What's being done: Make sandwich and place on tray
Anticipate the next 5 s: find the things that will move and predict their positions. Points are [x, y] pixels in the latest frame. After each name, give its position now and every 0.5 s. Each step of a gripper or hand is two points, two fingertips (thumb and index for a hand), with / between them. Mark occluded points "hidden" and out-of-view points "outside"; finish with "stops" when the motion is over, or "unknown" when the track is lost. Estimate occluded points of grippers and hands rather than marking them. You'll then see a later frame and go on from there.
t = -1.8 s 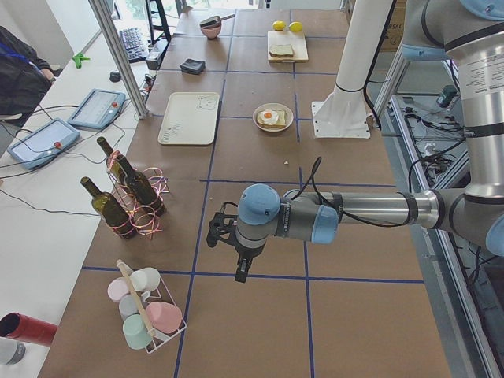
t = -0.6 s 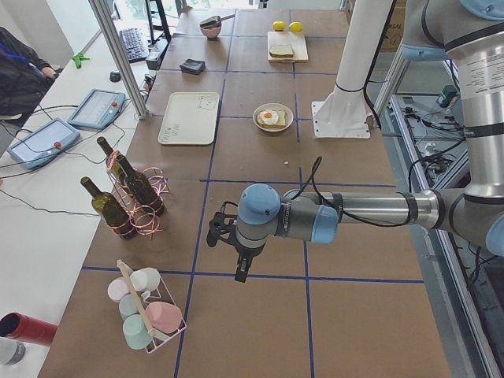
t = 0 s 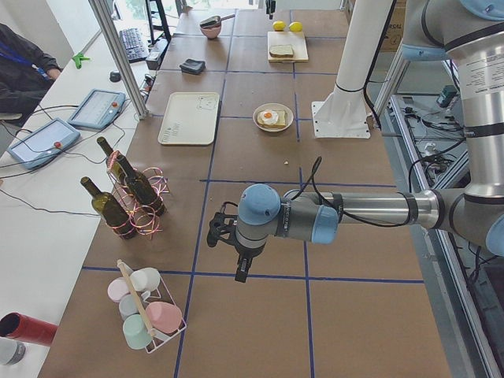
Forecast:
top bread slice: [281, 51] [281, 51] [281, 51] [281, 51] [281, 51] [281, 51] [281, 51] [281, 51] [282, 52] [278, 58] [274, 65]
person's hand: [59, 72]/[60, 77] outside outside outside [45, 77]/[50, 83] [47, 79]/[50, 84] [49, 80]/[51, 84] [50, 80]/[52, 84] [50, 80]/[52, 84] [53, 71]/[56, 75] [56, 61]/[60, 64]
robot's right gripper: [273, 26]/[270, 22] [277, 38]/[275, 35] [279, 47]/[277, 43] [280, 51]/[278, 48] [280, 53]/[278, 51] [280, 54]/[279, 52] [280, 54]/[279, 52] [280, 54]/[280, 53] [281, 53]/[281, 53] [281, 49]/[281, 49] [274, 53]/[274, 53]

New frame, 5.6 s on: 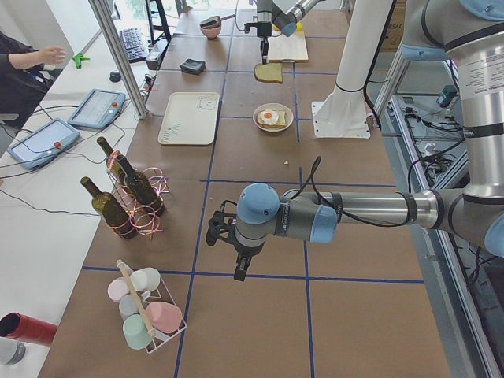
top bread slice: [269, 73] [269, 89] [270, 105] [270, 111] stops
person's hand: [60, 49]/[65, 52] [39, 60]/[42, 64] [18, 71]/[20, 75] [9, 68]/[8, 73] [4, 62]/[1, 66] [4, 63]/[1, 67] [7, 73]/[6, 78] stops
robot's left gripper: [240, 274]/[248, 246] [239, 273]/[248, 245] [239, 272]/[247, 245] [239, 272]/[247, 244] [239, 272]/[247, 244] [236, 269]/[245, 242] [208, 247]/[221, 221] [196, 210]/[213, 191] [221, 168]/[233, 150] [249, 145]/[254, 127] [263, 137]/[264, 124]
robot's right gripper: [266, 70]/[266, 70] [267, 90]/[267, 90] [269, 103]/[268, 103] [267, 107]/[267, 107] [267, 109]/[267, 109] [258, 102]/[257, 100] [247, 82]/[245, 77] [246, 56]/[242, 50] [251, 25]/[247, 20] [258, 14]/[255, 9] [262, 12]/[259, 6]

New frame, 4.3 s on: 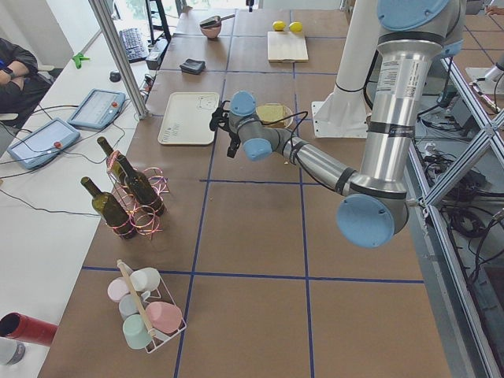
top bread slice: [270, 114] [270, 114] [270, 114] [271, 117] [259, 112] [245, 107] [232, 102] [207, 104] [185, 106] stops
round white plate: [273, 117] [273, 117] [273, 117] [274, 120] [262, 115] [248, 110] [234, 105] [210, 106] [188, 109] stops
bread slice with fried egg: [272, 118] [272, 118] [272, 118] [272, 121] [260, 116] [246, 111] [233, 106] [208, 108] [186, 110] stops
robot's left gripper: [241, 150]/[247, 131] [259, 140]/[262, 124] [267, 135]/[267, 125] [271, 136]/[271, 129] [273, 133]/[273, 131] [268, 128]/[268, 127] [238, 119]/[238, 118] [201, 117]/[201, 116] [190, 123]/[190, 122] [188, 127]/[189, 119] [193, 127]/[197, 112]

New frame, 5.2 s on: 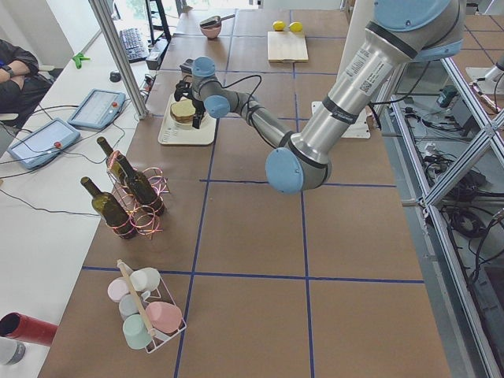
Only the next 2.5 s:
robot's left gripper: [198, 129]/[204, 113] [197, 157]/[209, 142] [219, 235]/[232, 213] [246, 279]/[252, 251] stops

